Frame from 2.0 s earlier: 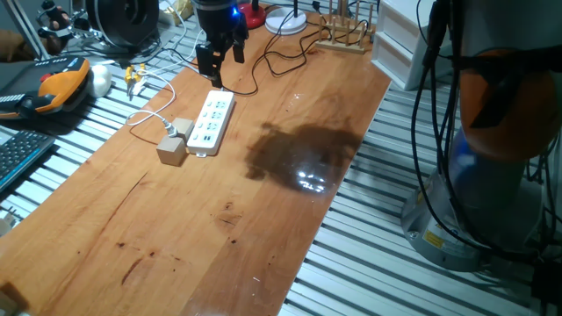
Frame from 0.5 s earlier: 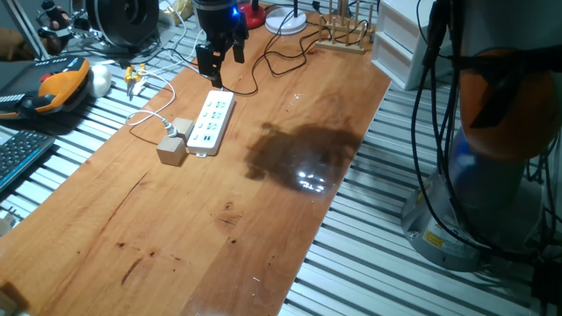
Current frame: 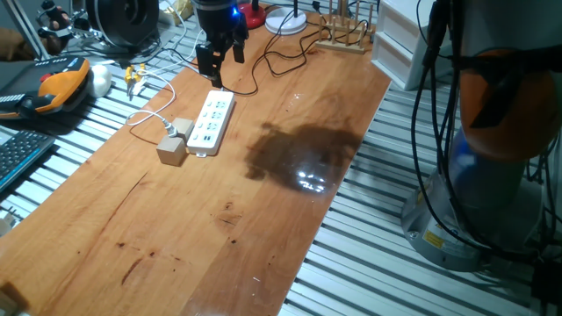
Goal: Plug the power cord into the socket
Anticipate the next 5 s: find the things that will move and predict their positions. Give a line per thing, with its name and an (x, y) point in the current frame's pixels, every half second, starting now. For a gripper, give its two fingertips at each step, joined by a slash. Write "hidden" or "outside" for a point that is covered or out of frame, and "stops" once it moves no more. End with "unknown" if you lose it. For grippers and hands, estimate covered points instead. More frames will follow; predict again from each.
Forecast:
gripper: (217, 84)/(239, 62) (217, 84)/(239, 62) (224, 84)/(235, 69) (230, 81)/(233, 74) (233, 77)/(233, 77) (233, 78)/(233, 78) (233, 78)/(233, 78) (233, 78)/(233, 78) (225, 81)/(225, 81) (193, 95)/(193, 95) (188, 94)/(188, 94)

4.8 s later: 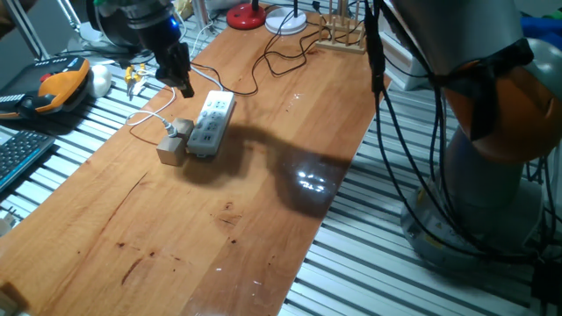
gripper: (188, 94)/(188, 94) (189, 94)/(189, 94) (187, 96)/(189, 92) (172, 107)/(177, 93) (169, 113)/(174, 98) (164, 122)/(168, 108) (163, 123)/(168, 110) (163, 127)/(167, 114) (162, 132)/(167, 118) stops

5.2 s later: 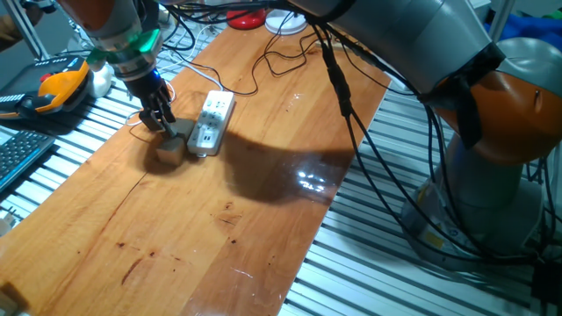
white power cord plug: (172, 132) (172, 132) (172, 133) (172, 133) (171, 130) (169, 125) (181, 108) (198, 103) (203, 105) stops
gripper: (166, 134)/(170, 121) (166, 134)/(170, 123) (167, 133)/(170, 125) (168, 133)/(170, 126) (168, 131)/(170, 127) (166, 119)/(169, 114) (179, 103)/(182, 97) (194, 101)/(197, 96) (200, 103)/(204, 98) stops

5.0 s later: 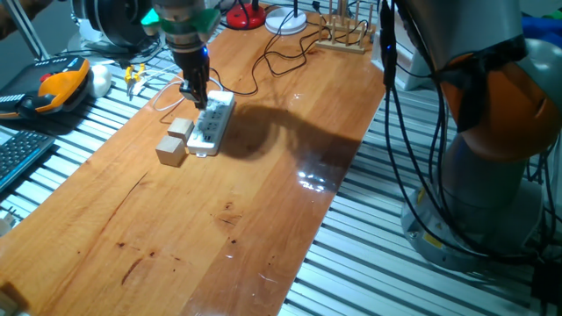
white power cord plug: (202, 107) (203, 107) (204, 109) (204, 115) (203, 119) (206, 120) (207, 121) (208, 123) stops
gripper: (199, 105)/(202, 101) (199, 106)/(202, 101) (200, 106)/(202, 101) (201, 113)/(203, 108) (201, 119)/(203, 114) (204, 119)/(206, 115) (205, 119)/(207, 114) (205, 121)/(208, 116) (206, 123)/(208, 118) stops

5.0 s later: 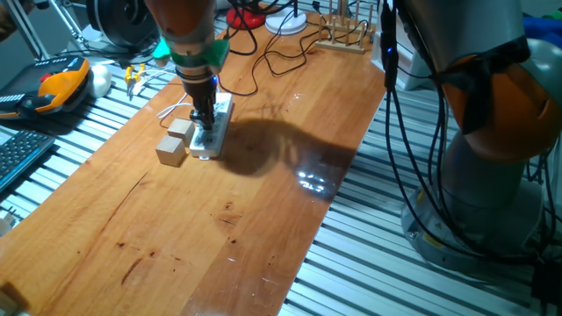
gripper: (206, 127)/(208, 122) (205, 127)/(207, 122) (204, 129)/(208, 120) (205, 123)/(212, 110) (208, 106)/(213, 98) (214, 95)/(214, 95) stops

